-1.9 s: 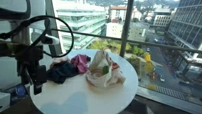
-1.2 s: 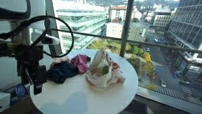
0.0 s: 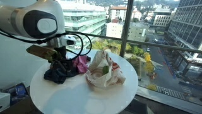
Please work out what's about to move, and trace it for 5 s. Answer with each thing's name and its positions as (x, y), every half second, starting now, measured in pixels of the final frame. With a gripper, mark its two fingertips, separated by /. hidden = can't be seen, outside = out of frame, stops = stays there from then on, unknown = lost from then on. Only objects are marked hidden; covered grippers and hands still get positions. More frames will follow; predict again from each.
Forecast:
dark blue cloth: (61, 72) (61, 72) (61, 72) (61, 72) (60, 73) (60, 72) (61, 71) (67, 66) (65, 66) (62, 75) (63, 82)
gripper: (68, 74)/(57, 70) (66, 67)/(56, 65) (67, 69)/(57, 67) (64, 73)/(55, 72) (61, 78)/(54, 77) (58, 77)/(56, 77) (62, 69)/(61, 69) (70, 56)/(69, 56) (65, 52)/(63, 52) (55, 58)/(52, 58) (61, 71)/(59, 71)

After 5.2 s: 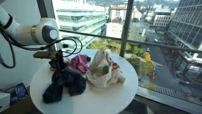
dark blue cloth: (64, 84) (64, 85) (64, 86) (64, 86) (64, 86) (64, 87) (64, 87) (65, 87) (73, 82) (83, 72) (89, 68)
gripper: (62, 74)/(60, 74) (63, 77)/(58, 76) (64, 78)/(54, 76) (64, 83)/(54, 82) (64, 83)/(54, 82) (65, 89)/(55, 87) (63, 91)/(56, 89) (61, 91)/(59, 90) (72, 80)/(70, 80) (85, 66)/(83, 66) (94, 52)/(93, 52)

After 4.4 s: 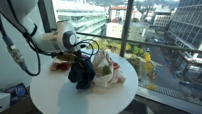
dark blue cloth: (81, 73) (88, 69) (94, 64) (100, 60) (101, 65) (104, 67) (106, 68) (105, 69) (101, 72) (94, 76) (87, 78)
white and red plastic bag: (106, 71) (107, 70) (108, 69) (109, 69) (109, 69) (110, 69) (110, 69) (110, 70) (107, 72) (100, 75) (94, 77)
gripper: (83, 69)/(81, 69) (93, 54)/(91, 54) (97, 46)/(95, 46) (98, 55)/(96, 55) (100, 63)/(98, 63) (104, 66)/(102, 65) (107, 69)/(105, 69) (105, 73)/(104, 73) (101, 76)/(100, 75) (93, 81)/(91, 80) (88, 83)/(85, 81)

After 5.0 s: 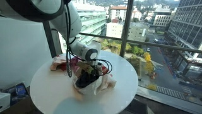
pink cloth: (78, 64) (78, 64) (78, 64) (78, 64) (78, 64) (78, 64) (78, 64) (78, 64) (78, 63) (78, 63) (77, 58)
gripper: (88, 83)/(85, 81) (93, 80)/(86, 77) (96, 73)/(88, 71) (88, 61)/(80, 59) (83, 58)/(75, 56) (81, 60)/(73, 58) (80, 62)/(72, 60) (80, 63)/(72, 62) (78, 64)/(74, 64) (77, 63)/(76, 63) (77, 56)/(76, 56)

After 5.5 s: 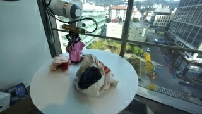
pink cloth: (75, 51) (63, 53) (62, 64) (73, 75) (83, 77) (91, 77) (92, 77) (92, 77) stops
gripper: (74, 47)/(73, 47) (62, 46)/(60, 46) (64, 56)/(62, 55) (75, 69)/(74, 68) (85, 71)/(84, 70) (95, 72)/(93, 72) (97, 78)/(95, 77) (99, 77)/(95, 75) (99, 67)/(90, 64) (82, 57)/(72, 55) (69, 56)/(60, 55)

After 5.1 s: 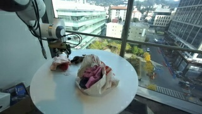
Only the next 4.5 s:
peach cloth: (60, 62) (60, 62) (60, 62) (60, 63) (62, 60) (62, 58) (60, 56) (59, 59) (62, 71) (64, 83)
gripper: (68, 57)/(59, 57) (66, 58)/(58, 58) (66, 61)/(58, 60) (64, 62)/(60, 61) (64, 60)/(63, 60) (68, 52)/(67, 52) (68, 45)/(67, 45) (61, 49)/(60, 49) (67, 73)/(65, 73) (68, 79)/(65, 79)

